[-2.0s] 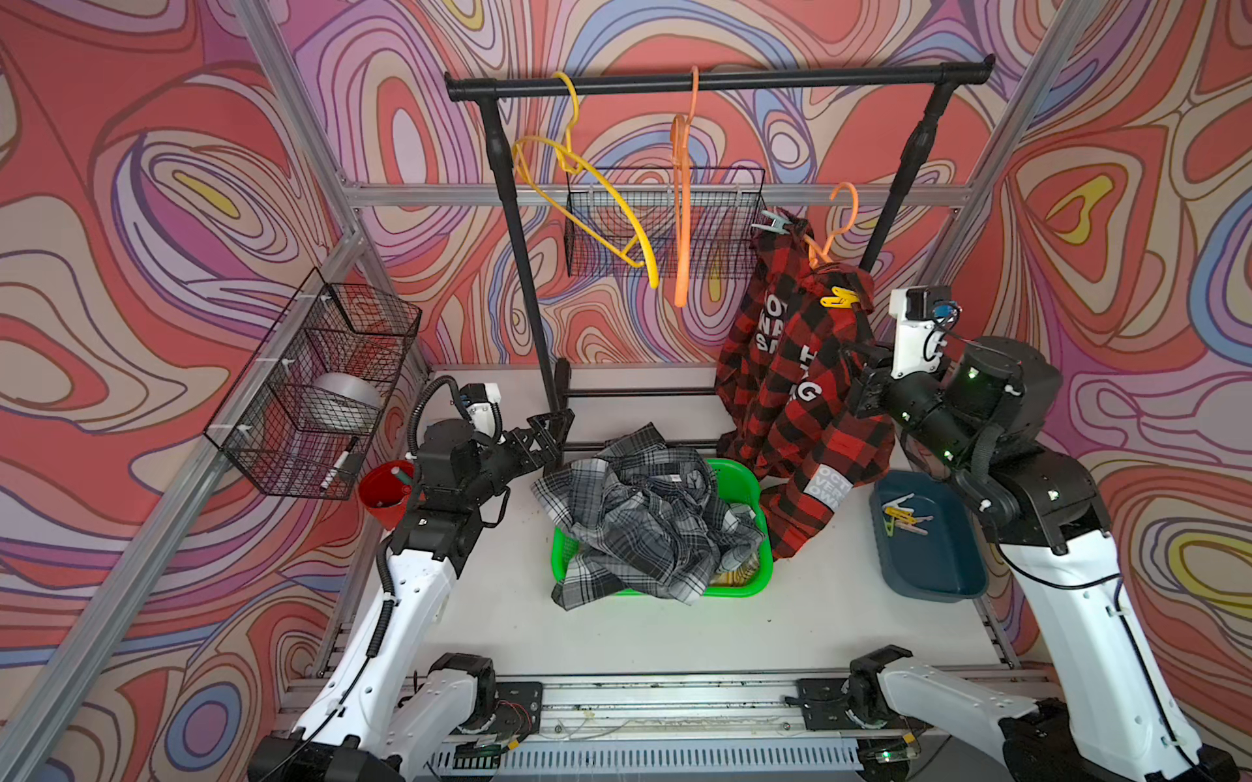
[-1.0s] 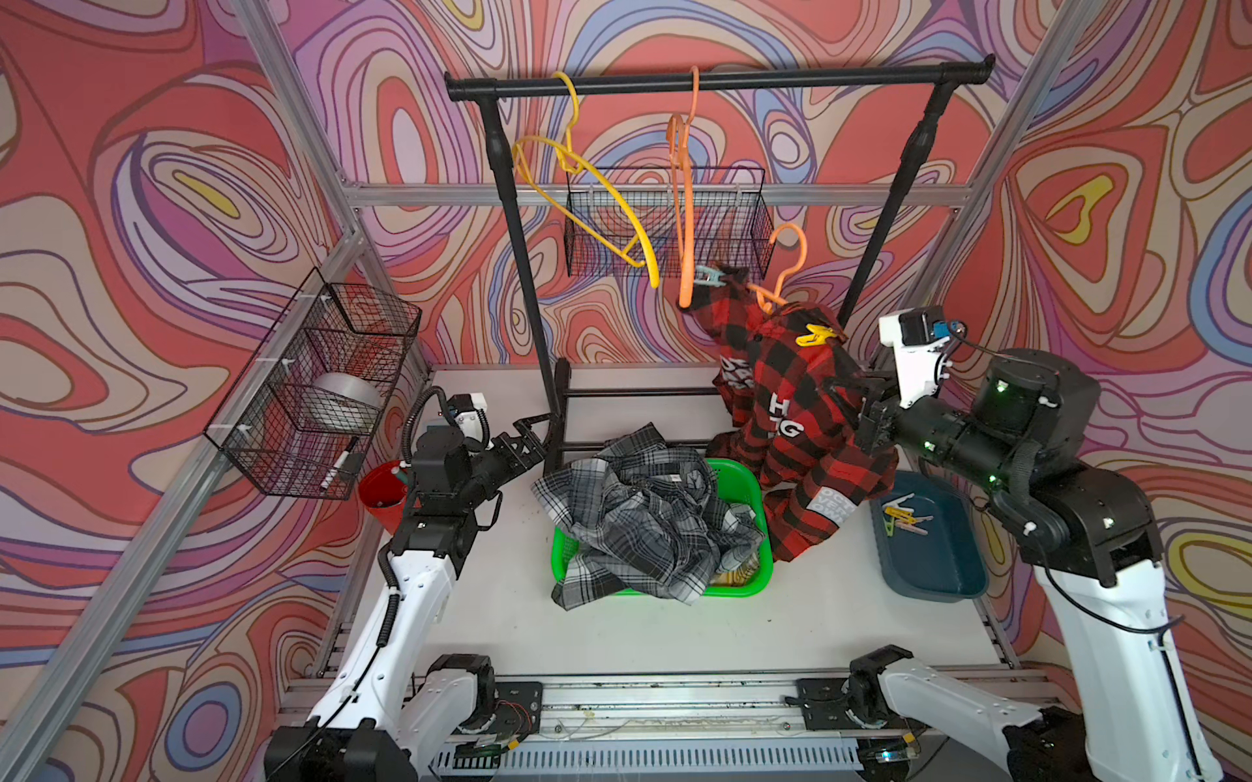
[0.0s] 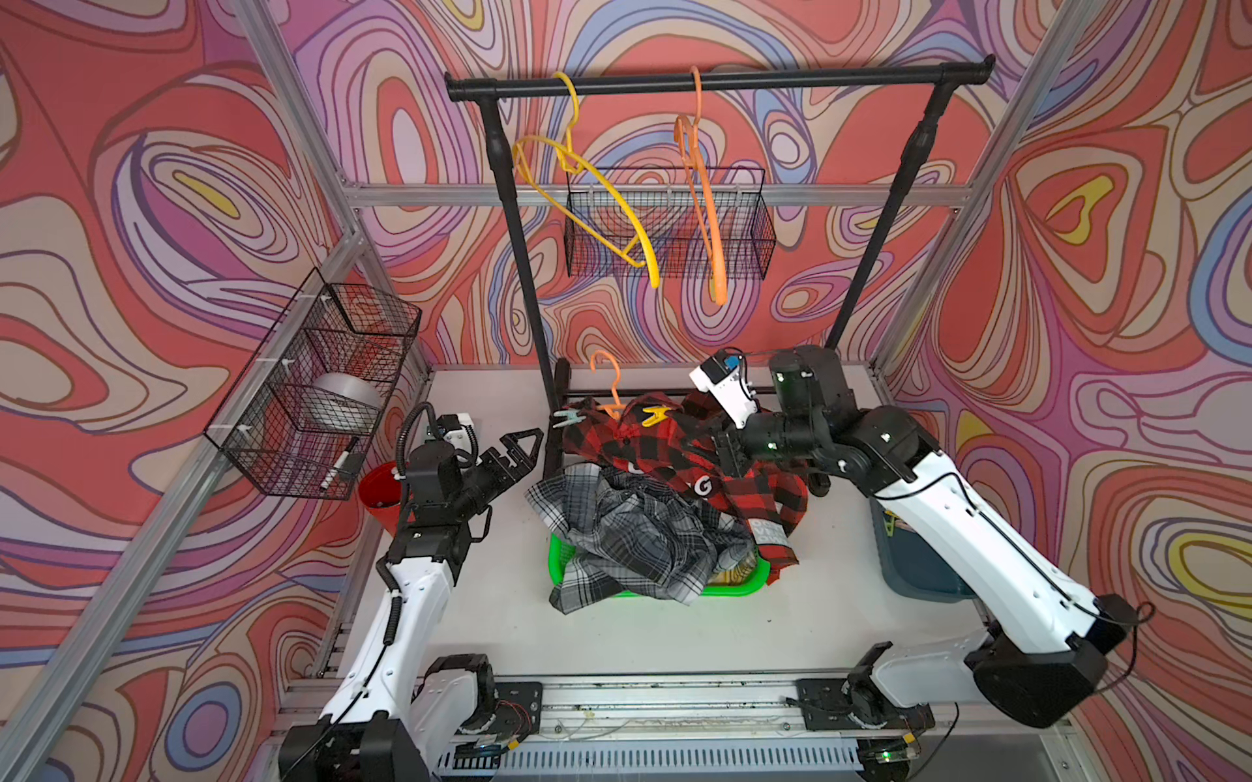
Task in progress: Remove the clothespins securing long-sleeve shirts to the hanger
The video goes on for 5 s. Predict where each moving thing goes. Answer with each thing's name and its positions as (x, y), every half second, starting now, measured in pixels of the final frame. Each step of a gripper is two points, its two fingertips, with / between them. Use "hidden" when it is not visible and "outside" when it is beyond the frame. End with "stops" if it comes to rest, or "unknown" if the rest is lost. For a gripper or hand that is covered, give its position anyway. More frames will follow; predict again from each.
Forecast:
red plaid shirt: (689, 465) (652, 425) (626, 399) (616, 386) (600, 361) (574, 340) (554, 330) (583, 398) (612, 465) (620, 485) (623, 494)
orange hanger: (630, 414) (598, 352) (575, 311) (564, 288) (541, 253) (506, 221) (483, 196) (532, 279) (581, 361) (591, 387) (591, 400)
yellow clothespin: (655, 414) (639, 358) (629, 321) (624, 300) (603, 265) (570, 238) (564, 219) (595, 295) (626, 372) (629, 396) (624, 408)
pale grey-green clothespin: (567, 416) (521, 353) (485, 313) (462, 289) (434, 245) (378, 207) (331, 161) (413, 253) (494, 345) hidden hidden
robot's left gripper: (508, 458)/(538, 435) (503, 461)/(531, 436) (505, 432)/(532, 408) (527, 396)/(540, 386) (569, 352)/(569, 352) (563, 330)/(563, 330) (567, 311)/(567, 311) (597, 419)/(598, 419) (581, 478)/(589, 473) (510, 458)/(535, 446) (547, 386)/(567, 380)
robot's right gripper: (681, 442)/(685, 438) (661, 363)/(665, 357) (659, 355)/(662, 348) (654, 331)/(657, 324) (636, 295)/(639, 288) (596, 274)/(599, 267) (586, 240)/(589, 232) (594, 363)/(596, 357) (647, 411)/(649, 406) (653, 422)/(656, 418) (653, 432)/(656, 428)

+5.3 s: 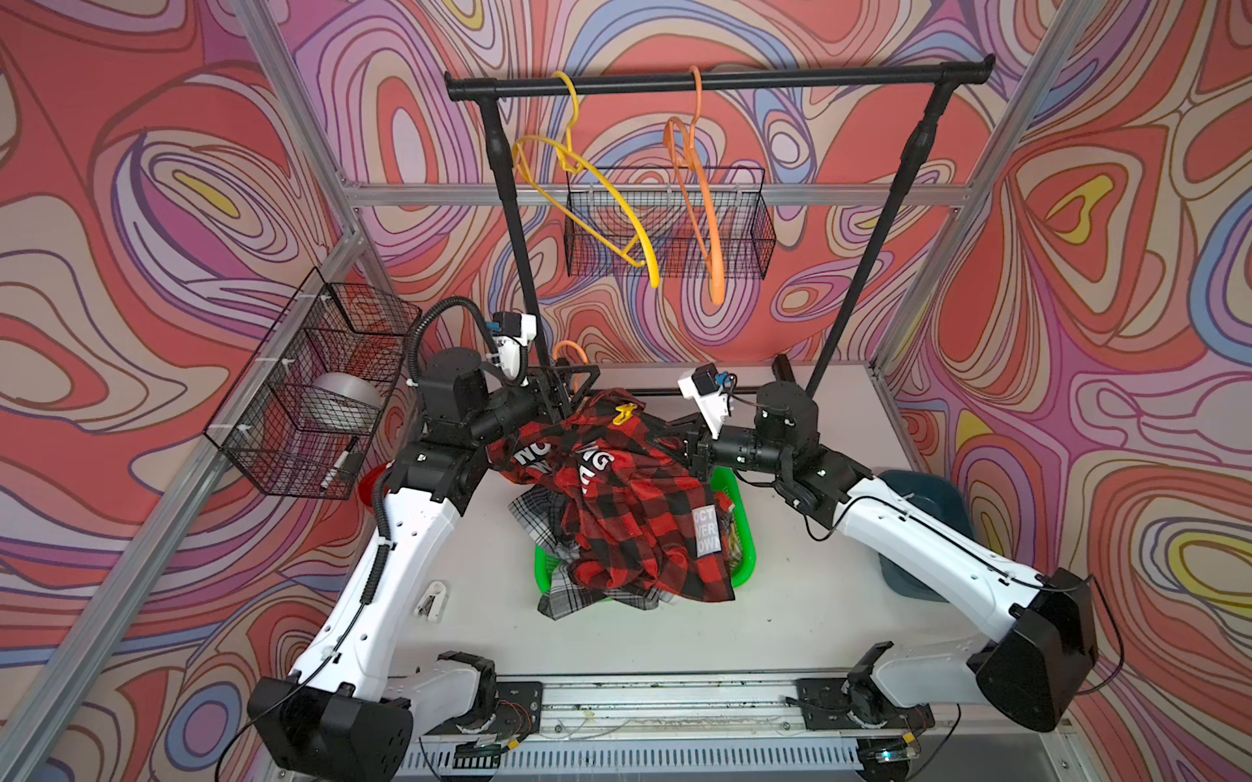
yellow clothespin: (622, 414) (622, 414) (633, 405) (638, 392) (641, 386) (640, 387) (640, 393) (640, 400) (640, 406) (686, 386) (800, 429)
robot's left gripper: (571, 370)/(594, 371) (582, 371)/(590, 372) (590, 372)/(591, 372) (591, 374)/(592, 375) (594, 373)/(595, 374) (595, 377)/(596, 377) (594, 382)/(595, 382) stops
robot's right gripper: (646, 437)/(649, 433) (641, 441)/(644, 436) (647, 439)/(663, 419) (656, 425)/(671, 395) (644, 414)/(656, 381) (634, 417)/(644, 385) (642, 412)/(652, 380) (630, 408)/(636, 384) (632, 395)/(633, 388) (662, 361)/(665, 355) (804, 409)/(808, 409)

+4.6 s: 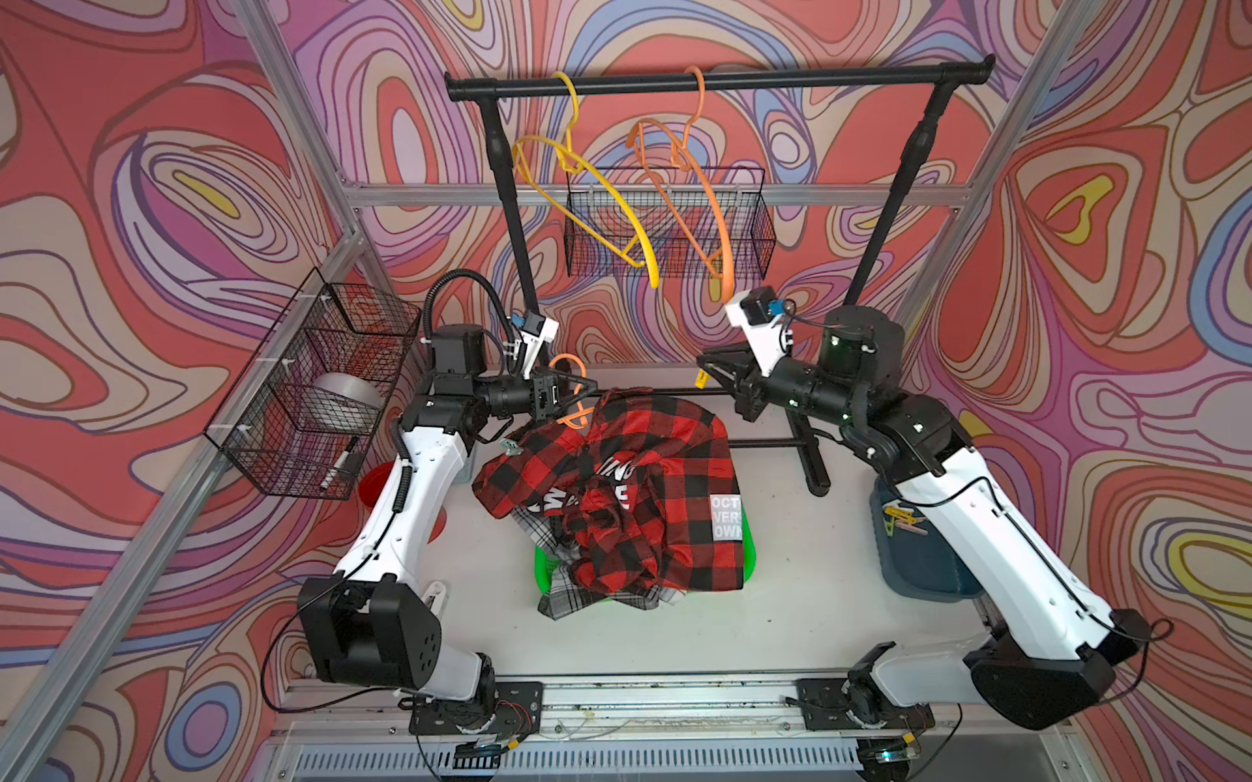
orange hanger: (587, 422) (585, 424) (585, 424) (585, 424) (585, 425) (584, 426) (579, 420) (589, 413) (607, 405) (616, 397) (610, 395)
yellow clothespin: (702, 379) (835, 448) (866, 485) (895, 522) (904, 542) stops
pale grey-green clothespin: hidden hidden hidden hidden hidden hidden hidden (528, 414) (538, 404) (543, 393) (534, 393)
robot's left gripper: (593, 386)/(594, 386) (590, 389)/(590, 389) (588, 386)/(588, 387) (588, 386)/(588, 386) (591, 389)/(592, 389) (594, 393)/(595, 394) (594, 389)/(595, 390) (580, 361)/(592, 374) (511, 338)/(532, 361) (507, 364)/(525, 388) (519, 379)/(534, 404)
robot's right gripper: (697, 359)/(701, 355) (839, 427)/(844, 429) (927, 477)/(932, 481) (917, 456)/(945, 483) (779, 390)/(802, 379) (663, 412)/(682, 386) (647, 413)/(652, 404) (649, 411)/(651, 407) (679, 411)/(682, 408) stops

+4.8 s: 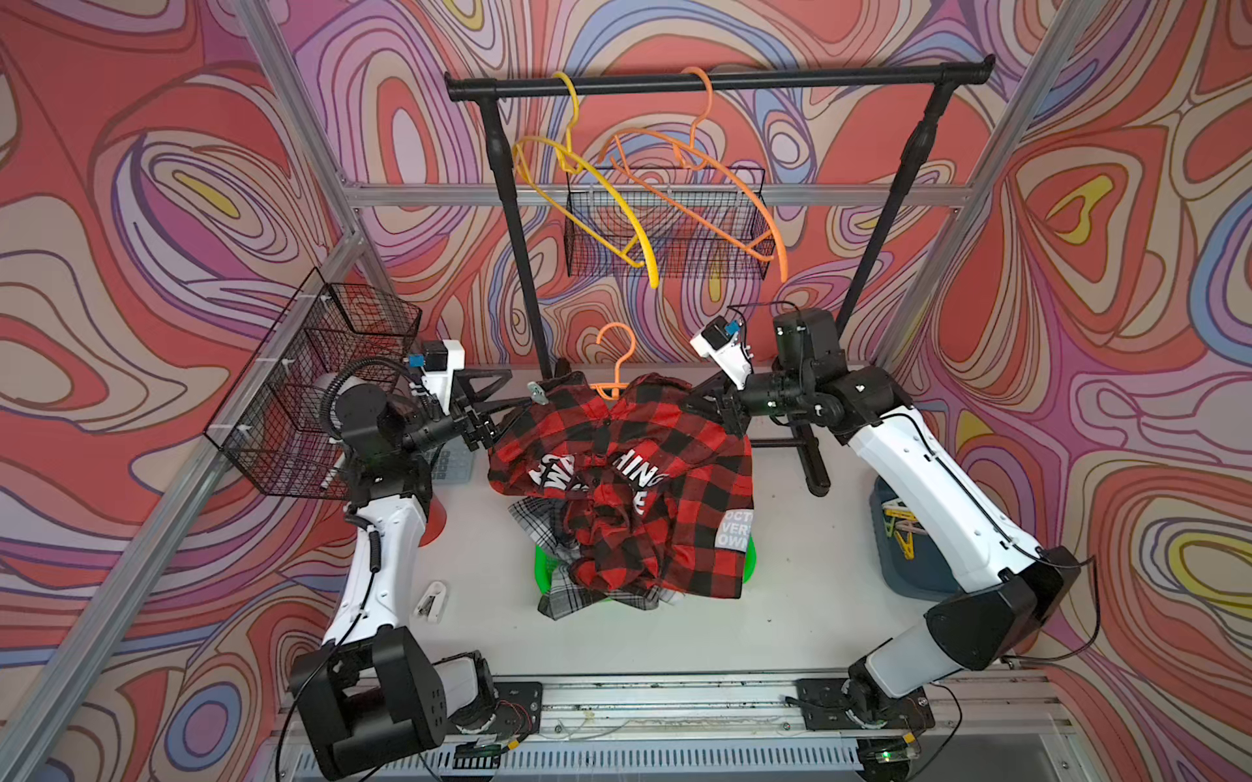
red plaid shirt: (630, 485) (629, 485) (627, 486) (623, 492) (616, 506) stops
orange hanger: (612, 395) (607, 395) (601, 397) (599, 412) (606, 446) hidden hidden hidden hidden hidden hidden
pale grey-green clothespin: (536, 393) (531, 393) (528, 398) (530, 401) (536, 391) (551, 403) (565, 414) stops
robot's left gripper: (512, 375)/(528, 400) (523, 378)/(536, 400) (529, 377)/(538, 393) (535, 382)/(536, 384) (537, 363)/(539, 366) (554, 389)/(556, 392) (562, 387)/(566, 389) stops
robot's right gripper: (680, 404)/(682, 401) (675, 404)/(677, 401) (673, 405)/(675, 401) (668, 409)/(669, 406) (657, 469)/(659, 466) (671, 469)/(682, 463) (684, 414)/(712, 397) (583, 438)/(608, 415) (552, 419)/(571, 401) (552, 413)/(568, 399) (554, 415)/(560, 409)

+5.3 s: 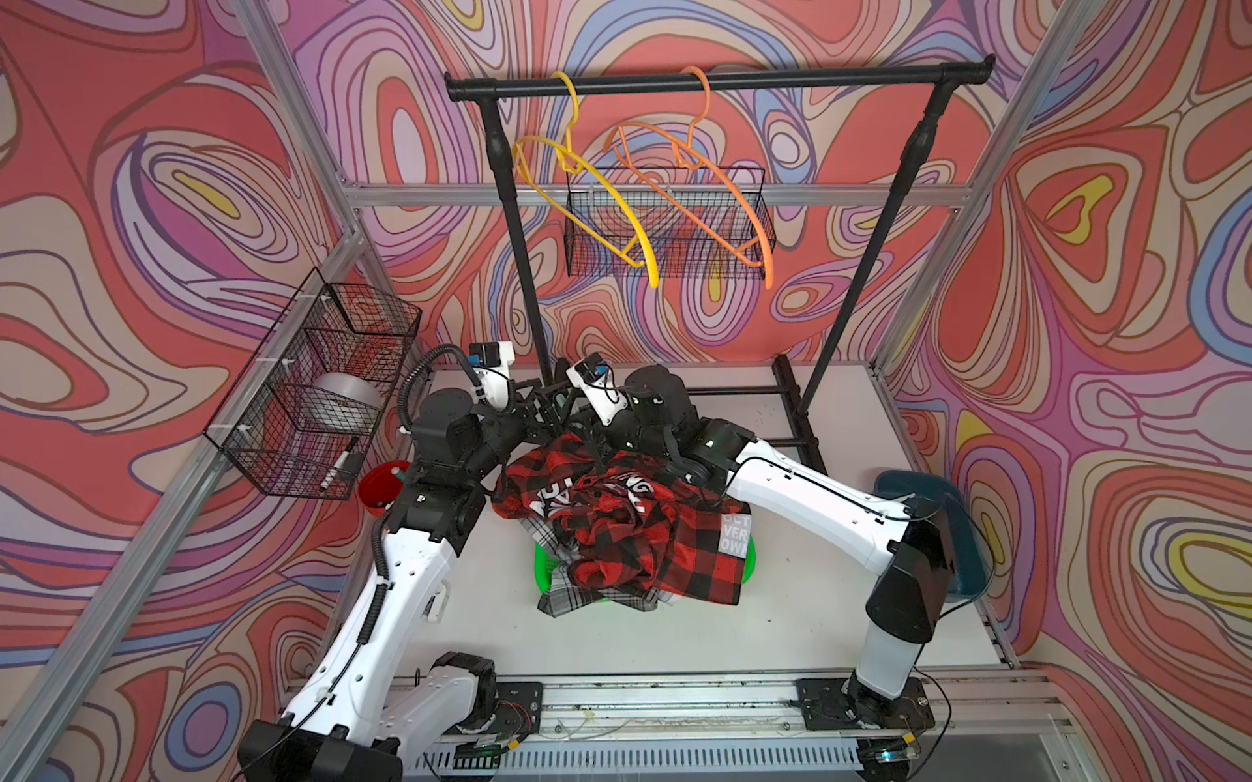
red plaid shirt: (624, 508) (624, 508) (624, 508) (627, 508) (635, 511) (642, 514) (642, 514) (642, 514) (642, 514) (649, 513) (641, 504)
orange hanger: hidden hidden hidden hidden hidden (618, 465) (618, 465) (618, 465) (618, 464) (620, 445) (623, 428)
pale grey-green clothespin: (567, 407) (733, 431) (849, 471) (890, 503) hidden hidden hidden hidden hidden hidden hidden
robot's left gripper: (542, 382)/(574, 384) (523, 378)/(562, 380) (536, 385)/(572, 389) (573, 431)/(599, 437) (605, 494)/(628, 498) (613, 514)/(633, 517) (613, 522)/(631, 524) (613, 522)/(631, 524) (613, 523)/(631, 524) (612, 497)/(634, 497) (543, 442)/(577, 440)
robot's right gripper: (564, 420)/(570, 415) (695, 412)/(702, 410) (862, 459)/(868, 464) (909, 498)/(923, 517) (887, 430)/(905, 448) (670, 440)/(691, 438) (637, 423)/(660, 423) (620, 427)/(636, 429) (615, 421)/(619, 421) (619, 403)/(620, 402) (632, 385)/(634, 384)

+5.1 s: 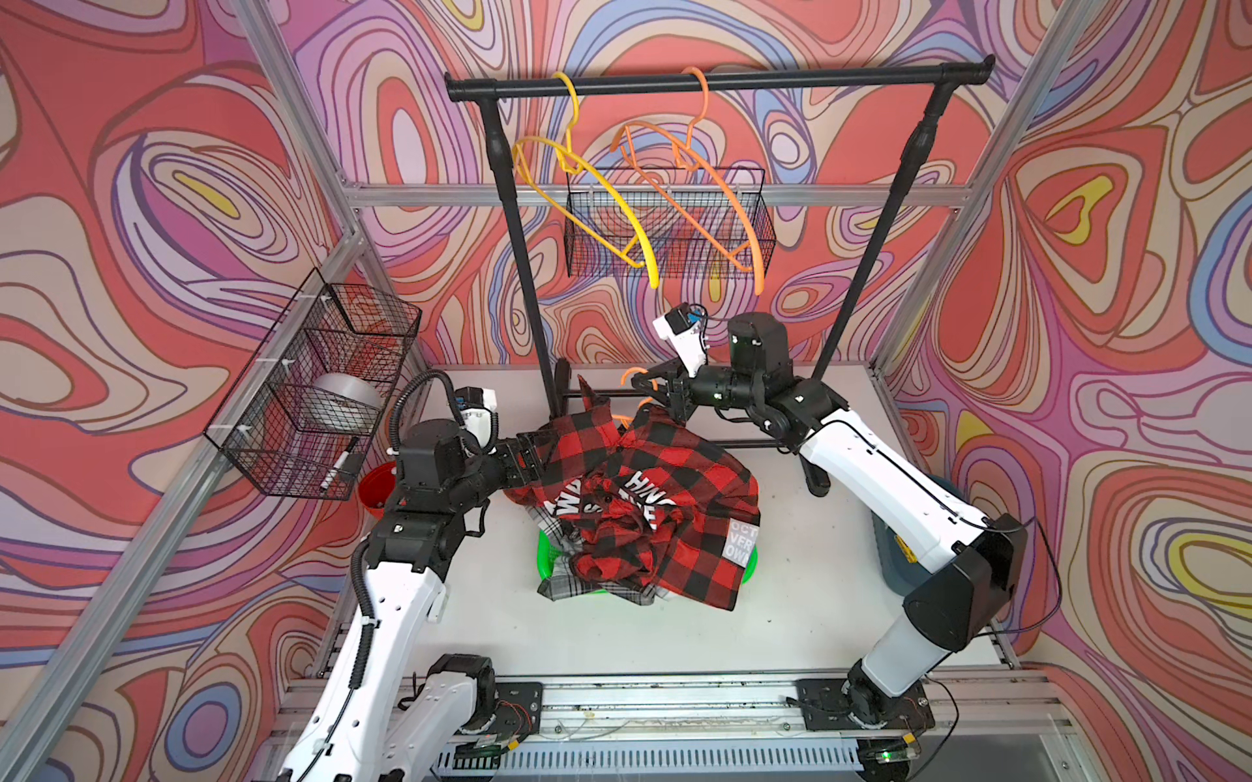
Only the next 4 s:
orange hanger: (624, 424) (625, 421) (622, 427) (619, 432) (616, 436) (610, 446) stops
robot's left gripper: (522, 441)/(555, 435) (524, 455)/(554, 448) (566, 411)/(596, 411) (576, 427)/(606, 426) (583, 428)/(604, 427) (594, 429)/(595, 429) (563, 426)/(564, 426) (538, 430)/(572, 423) (577, 440)/(611, 439)
robot's right gripper: (634, 381)/(635, 379) (638, 375)/(640, 374) (621, 389)/(623, 387) (617, 393)/(619, 391) (615, 398)/(617, 396) (609, 409)/(611, 407) stops

